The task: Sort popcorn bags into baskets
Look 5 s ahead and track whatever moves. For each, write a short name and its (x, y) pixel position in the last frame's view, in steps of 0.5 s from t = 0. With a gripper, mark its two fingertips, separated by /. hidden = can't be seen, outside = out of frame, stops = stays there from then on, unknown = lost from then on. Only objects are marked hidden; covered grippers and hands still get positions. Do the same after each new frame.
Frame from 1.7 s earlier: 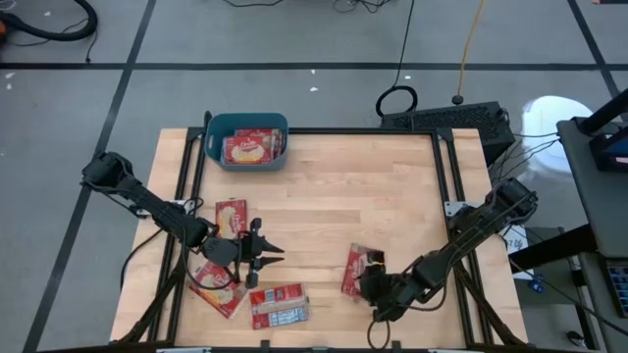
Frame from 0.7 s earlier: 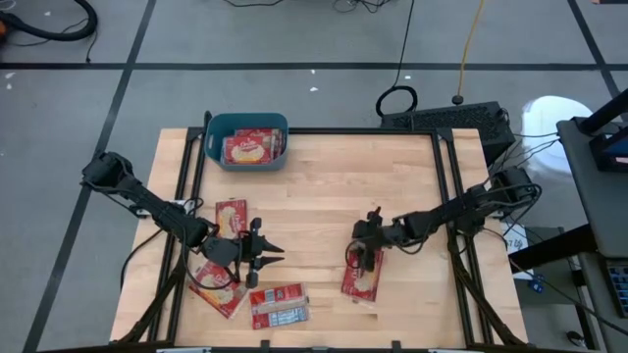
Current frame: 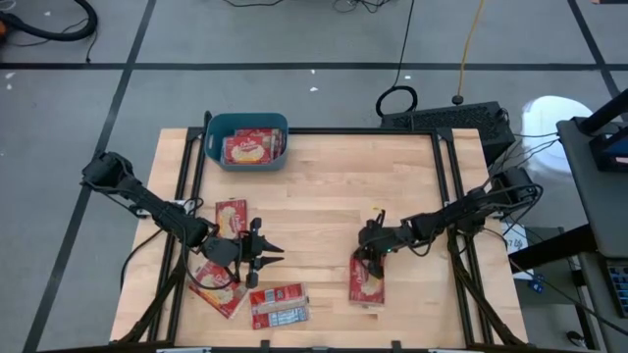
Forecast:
red popcorn bag: (367, 278) (347, 259) (332, 243) (333, 243) (335, 245) (335, 246) (311, 217) (287, 188) (265, 161) (249, 146) (246, 148)
robot's left gripper: (285, 252)/(284, 259) (286, 253)/(286, 259) (299, 235)/(301, 251) (317, 224)/(320, 241) (333, 235)/(336, 249) (333, 240)/(333, 243) (330, 240)/(330, 242) (306, 215)/(306, 218) (259, 153)/(260, 155) (250, 131)/(250, 133) (240, 137)/(240, 139)
robot's right gripper: (353, 257)/(353, 256) (336, 242)/(336, 242) (336, 226)/(336, 226) (336, 225)/(336, 225) (336, 226)/(336, 226) (336, 227)/(336, 227) (338, 223)/(340, 217) (342, 213)/(350, 201) (341, 200)/(350, 188) (337, 207)/(344, 194) (337, 208)/(344, 195)

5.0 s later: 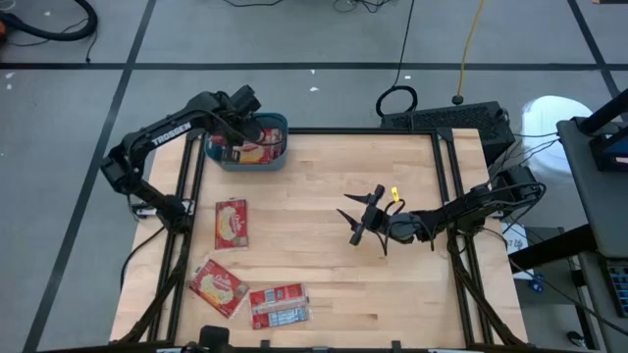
robot's left gripper: (240, 137)/(240, 139) (242, 146)/(242, 149) (243, 137)/(242, 139) (246, 121)/(246, 132) (246, 119)/(247, 128) (244, 130)/(245, 139) (244, 131)/(246, 138) (248, 136)/(248, 137) (253, 150)/(253, 153) (250, 155)/(251, 160) (250, 148)/(255, 161)

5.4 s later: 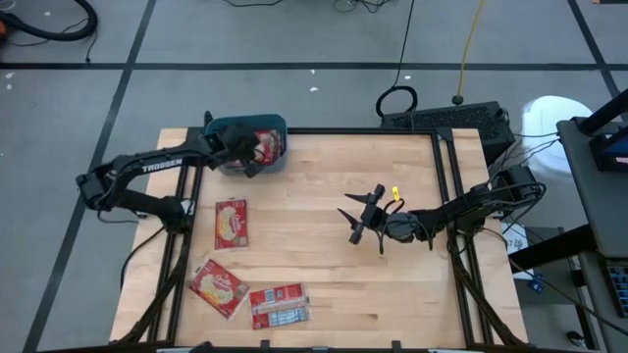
red popcorn bag: (280, 306) (280, 306) (280, 306) (280, 306) (280, 306) (280, 306) (281, 302) (282, 299) (278, 301) (275, 301) (271, 297)
robot's left gripper: (250, 144)/(254, 150) (252, 147)/(254, 149) (253, 151)/(255, 153) (271, 218)/(271, 222) (260, 245)/(260, 248) (257, 250)/(257, 253) (261, 253)/(261, 257) stops
robot's right gripper: (337, 207)/(344, 195) (337, 207)/(344, 195) (334, 218)/(338, 204) (331, 257)/(331, 243) (305, 289)/(305, 274) (306, 315)/(303, 297) (305, 313)/(304, 296) (304, 279)/(308, 265) (302, 296)/(301, 281) (303, 289)/(303, 284) (294, 281)/(294, 281)

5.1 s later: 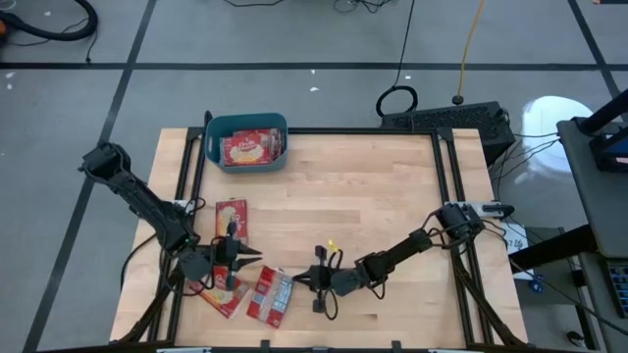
red popcorn bag: (270, 296) (271, 290) (274, 281) (278, 270) (282, 256) (282, 258) (282, 262) (291, 279) (296, 294) (299, 268) (296, 254)
robot's left gripper: (262, 255)/(262, 259) (265, 247)/(267, 263) (266, 253)/(266, 271) (270, 262)/(270, 266) (274, 255)/(274, 256) (273, 257)/(273, 259) (272, 258)/(271, 270) (262, 264)/(257, 286) (265, 262)/(261, 282) (272, 257)/(267, 275) (282, 243)/(279, 257)
robot's right gripper: (293, 278)/(293, 278) (290, 271)/(290, 271) (289, 266)/(289, 266) (288, 260)/(288, 260) (303, 262)/(305, 253) (292, 263)/(296, 246) (291, 262)/(291, 261) (300, 284)/(299, 283) (311, 310)/(311, 310) (313, 278)/(313, 278) (306, 271)/(306, 271)

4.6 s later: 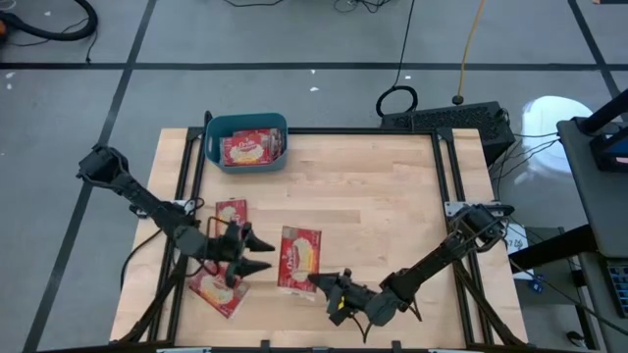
red popcorn bag: (299, 261) (296, 252) (292, 243) (286, 227) (278, 203) (267, 174) (256, 149) (248, 146) (247, 146) (243, 148) (242, 148)
robot's left gripper: (275, 252)/(270, 268) (283, 242)/(280, 256) (286, 238)/(285, 243) (287, 238)/(286, 240) (279, 216)/(278, 219) (266, 172)/(267, 175) (252, 140)/(252, 143) (242, 129)/(243, 131) (237, 137)/(237, 139) (235, 138)/(235, 140) (238, 133)/(238, 136)
robot's right gripper: (311, 277)/(311, 277) (305, 267)/(305, 268) (300, 252)/(300, 252) (300, 249)/(298, 248) (300, 260)/(302, 249) (305, 260)/(310, 244) (306, 262)/(310, 246) (304, 258)/(309, 243) stops

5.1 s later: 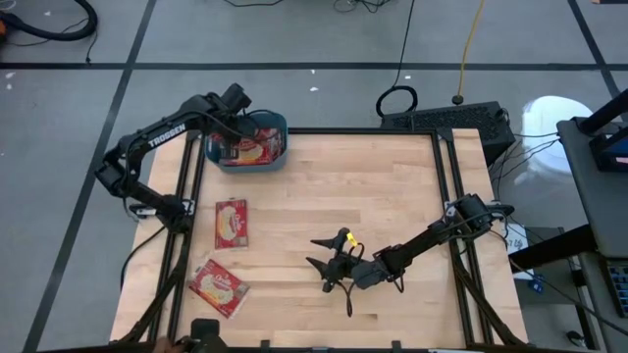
robot's left gripper: (238, 134)/(238, 136) (239, 138)/(238, 143) (241, 121)/(243, 133) (247, 142)/(249, 148) (254, 145)/(254, 146) (249, 141)/(249, 142) (245, 135)/(246, 137) (246, 158)/(247, 159) (245, 210)/(246, 212) (239, 215)/(240, 216) (231, 217)/(232, 218)

